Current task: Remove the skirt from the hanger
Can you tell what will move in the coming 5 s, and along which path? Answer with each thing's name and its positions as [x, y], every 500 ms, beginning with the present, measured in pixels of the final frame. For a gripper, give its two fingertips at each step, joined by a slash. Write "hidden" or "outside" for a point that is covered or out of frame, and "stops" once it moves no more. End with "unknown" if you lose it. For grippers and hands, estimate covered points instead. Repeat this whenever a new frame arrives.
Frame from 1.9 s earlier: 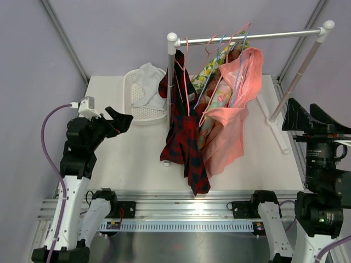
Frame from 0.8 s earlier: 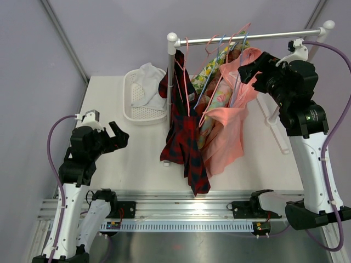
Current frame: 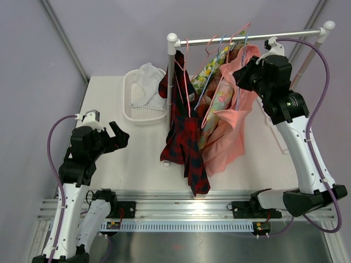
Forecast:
salmon pink skirt: [232, 111] [243, 111] [256, 121] [257, 127] [264, 124] [249, 140] [242, 153] [242, 153] [214, 182] [177, 144] [154, 113]
red and black plaid skirt: [184, 127] [185, 129] [180, 147] [177, 156] stops
pastel floral skirt: [218, 107] [222, 112] [222, 107] [227, 93] [228, 89] [228, 91] [231, 92] [229, 93] [229, 91] [228, 88] [228, 88]
brown plaid skirt: [214, 90] [215, 93] [212, 99] [215, 104] [222, 106] [219, 105] [216, 102] [213, 103] [220, 107] [224, 105] [225, 107]
lemon print skirt: [211, 74] [213, 78] [210, 85] [197, 99] [199, 103] [198, 102] [199, 99] [197, 98] [199, 101] [201, 103] [201, 105]
pink wire hanger: [184, 80] [185, 82] [192, 90] [219, 85] [190, 89] [177, 90] stops
blue wire hanger: [241, 73] [260, 72] [278, 90] [278, 96] [282, 103] [284, 115] [296, 125] [299, 109] [267, 73] [264, 74] [261, 68]
pink wire hanger: [221, 80] [222, 81] [218, 79] [229, 81] [232, 80] [231, 80] [230, 81] [228, 81] [232, 81] stops
blue wire hanger: [213, 72] [214, 74] [210, 77] [220, 81] [224, 80] [221, 81] [218, 82] [218, 81] [223, 81] stops
pink wire hanger: [207, 63] [207, 66] [205, 74] [207, 79] [210, 79] [210, 80] [208, 81] [207, 81] [209, 80] stops
robot's left gripper: [110, 139]/[128, 135] [110, 138]/[128, 134] [153, 88]/[175, 97] [234, 152]/[253, 171] [256, 168]/[256, 168] [226, 208]/[226, 208] [233, 162]/[233, 162] [207, 195]/[207, 195] [183, 185]/[183, 185] [154, 111]/[154, 111] [126, 61]/[126, 61]
robot's right gripper: [236, 74]/[236, 74] [256, 70]/[256, 70] [272, 85]/[272, 85] [272, 92]/[272, 92] [278, 92]/[279, 92] [280, 99]/[280, 99] [289, 112]/[289, 112] [296, 90]/[296, 90] [264, 61]/[265, 61] [265, 72]/[266, 72] [255, 87]/[278, 94]

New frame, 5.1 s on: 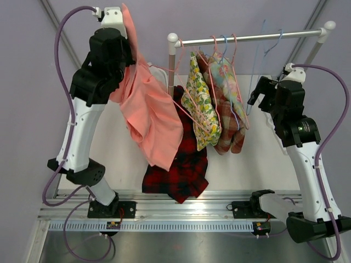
salmon pink skirt: [148, 104] [154, 88] [161, 96] [161, 94] stops
red and black plaid skirt: [177, 158] [177, 158] [177, 158] [177, 158] [179, 159] [173, 169] [130, 104] [124, 63] [141, 98] [145, 104] [145, 104]
brown plaid skirt: [225, 107] [220, 107] [218, 107] [217, 107] [218, 107] [221, 107] [224, 107] [224, 107] [221, 107] stops
pink wire hanger: [177, 89] [156, 85] [163, 88] [167, 88] [170, 89] [170, 89] [171, 89] [172, 89] [174, 89] [177, 88] [177, 88]
blue wire hanger: [260, 66] [268, 74] [267, 76] [267, 76] [268, 76] [267, 76] [265, 76] [264, 76] [264, 76] [267, 77] [264, 76]
robot's left gripper: [124, 49]/[124, 49] [144, 37]/[146, 37] [121, 72]/[141, 69] [141, 121]/[162, 120] [154, 154]/[172, 154] [169, 156]/[170, 156] [116, 75]/[117, 75] [142, 59]/[142, 58] [119, 78]/[141, 73] [98, 89]/[122, 83] [111, 121]/[133, 117]
robot's right gripper: [254, 94]/[276, 100] [250, 104]/[271, 111] [255, 101]/[277, 107] [257, 103]/[279, 110] [259, 108]/[282, 114] [262, 110]/[284, 116] [260, 114]/[282, 120] [258, 117]/[280, 123] [257, 116]/[279, 121] [244, 80]/[264, 80] [232, 74]/[235, 75]

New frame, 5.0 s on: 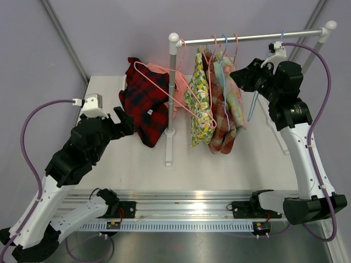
pastel floral skirt: [230, 90] [237, 90] [251, 101] [259, 115] [264, 126] [265, 127] [263, 137] [245, 174] [249, 173] [248, 174] [227, 179]
brown plaid skirt: [220, 107] [223, 107] [221, 107] [220, 106] [220, 105] [220, 105] [222, 105] [222, 105] [224, 104] [226, 104] [227, 104]
blue wire hanger: [264, 76] [266, 77] [271, 76] [271, 73] [271, 71] [270, 70] [271, 70] [271, 72] [267, 74] [268, 76] [261, 71]
pink wire hanger: [234, 80] [246, 78] [266, 88] [276, 102] [284, 113] [286, 113] [288, 113] [285, 110] [279, 110] [276, 110] [268, 100]
robot's left gripper: [111, 121]/[133, 117] [134, 114]/[156, 115] [183, 112]/[207, 123] [231, 129]/[253, 145] [257, 145]/[267, 152] [248, 147]/[263, 163] [260, 140]/[267, 147] [256, 154]/[266, 164] [205, 186]/[222, 198] [224, 195]/[225, 196] [209, 194]/[209, 194]
robot's right gripper: [232, 74]/[235, 75] [243, 70]/[243, 70] [263, 81]/[263, 81] [276, 101]/[276, 101] [280, 108]/[280, 108] [284, 110]/[284, 110] [285, 109]/[285, 109] [287, 107]/[287, 107] [278, 102]/[278, 102] [273, 102]/[273, 102] [265, 90]/[265, 90]

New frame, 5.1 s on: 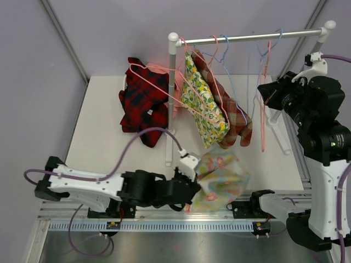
pastel floral skirt: [218, 181] [169, 182] [166, 177] [141, 144] [141, 119] [152, 99] [151, 97] stops
brown plaid skirt: [227, 104] [226, 104] [223, 103] [222, 105] [221, 105] [220, 104] [223, 106] [225, 104] [226, 105] [231, 109] [242, 117]
pink wire hanger: [177, 88] [177, 87] [177, 87] [177, 88] [170, 85] [160, 81] [169, 86] [177, 88] stops
blue wire hanger: [258, 68] [253, 69] [250, 70] [251, 77] [250, 78] [253, 76] [255, 76] [257, 77] [258, 77] stops
pink wire hanger: [265, 96] [259, 82] [255, 76] [255, 79] [253, 78] [255, 76] [257, 76] [258, 77] [260, 77] stops
blue wire hanger: [227, 78] [226, 78] [224, 77] [224, 81] [224, 81] [223, 80] [224, 81] [225, 80] [227, 79] [241, 80] [259, 88]
robot's left gripper: [199, 187]/[199, 187] [158, 171]/[158, 171] [150, 164]/[150, 164] [133, 127]/[133, 127] [120, 62]/[121, 62] [139, 70]/[143, 69] [122, 71]/[143, 66] [107, 119]/[128, 117] [105, 143]/[126, 141] [107, 141]/[127, 140] [153, 95]/[177, 105]
robot's right gripper: [262, 87]/[262, 87] [257, 71]/[257, 71] [254, 70]/[254, 70] [264, 82]/[287, 90] [267, 100]/[289, 108] [263, 108]/[286, 115] [253, 104]/[275, 106] [230, 78]/[247, 80] [222, 74]/[224, 74] [237, 69]/[237, 69] [257, 83]/[257, 83]

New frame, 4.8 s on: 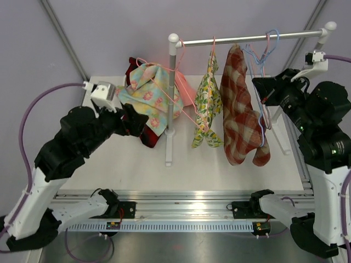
brown plaid skirt: [242, 112] [242, 126] [247, 127] [249, 127] [247, 137] [227, 183] [209, 188] [186, 172] [154, 137] [144, 93] [152, 101]
pink wire hanger: [175, 88] [174, 88] [174, 88] [174, 88] [174, 88] [174, 88] [175, 88] [176, 88] [174, 88] [172, 89] [168, 89]
blue wire hanger: [259, 79] [258, 77] [259, 77] [257, 78] [259, 78] [255, 75] [255, 75] [256, 78] [256, 81] [251, 81] [251, 81]
blue wire hanger: [259, 85] [258, 93] [264, 98] [268, 101] [273, 103] [264, 87] [250, 72] [252, 77] [251, 81] [247, 81] [246, 81]
robot's left gripper: [127, 110]/[149, 115] [200, 133]/[219, 151] [239, 152]/[256, 173] [251, 161]/[262, 175] [237, 173]/[237, 173] [214, 224]/[214, 224] [210, 215]/[210, 215] [180, 183]/[180, 184] [136, 101]/[136, 101] [130, 27]/[130, 27] [131, 79]/[149, 76]
robot's right gripper: [255, 78]/[255, 78] [257, 90]/[257, 90] [263, 94]/[263, 94] [266, 95]/[266, 95] [274, 96]/[274, 96] [273, 86]/[273, 86] [242, 61]/[242, 61] [247, 78]/[247, 78] [252, 88]/[275, 93] [254, 107]/[276, 111] [257, 112]/[279, 113]

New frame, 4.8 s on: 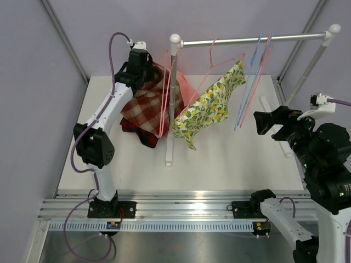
lemon print skirt: [209, 104] [209, 103] [209, 103] [201, 102] [218, 103] [226, 115] [229, 117] [233, 113] [237, 125] [218, 181] [175, 162]
blue wire hanger: [253, 81] [248, 81] [246, 79] [249, 79] [250, 80] [252, 79] stops
pink wire hanger: [210, 75] [210, 79] [210, 82] [207, 82] [224, 81] [234, 84] [240, 86] [248, 88] [255, 88] [257, 89] [246, 90]
robot's left gripper: [141, 74]/[149, 74] [111, 70]/[134, 65] [106, 139]/[127, 135] [102, 142]/[124, 138] [104, 115]/[126, 114] [184, 101]/[208, 117] [230, 155]/[249, 179] [244, 160]/[246, 161] [217, 179]/[217, 179] [201, 207]/[201, 207] [152, 122]/[152, 122]
robot's right gripper: [256, 112]/[279, 114] [239, 97]/[258, 92] [205, 73]/[220, 72] [204, 75]/[204, 75] [223, 72]/[223, 72] [239, 74]/[239, 74] [242, 78]/[242, 78] [250, 76]/[250, 76] [258, 76]/[258, 76] [261, 74]/[261, 74] [248, 79]/[248, 79]

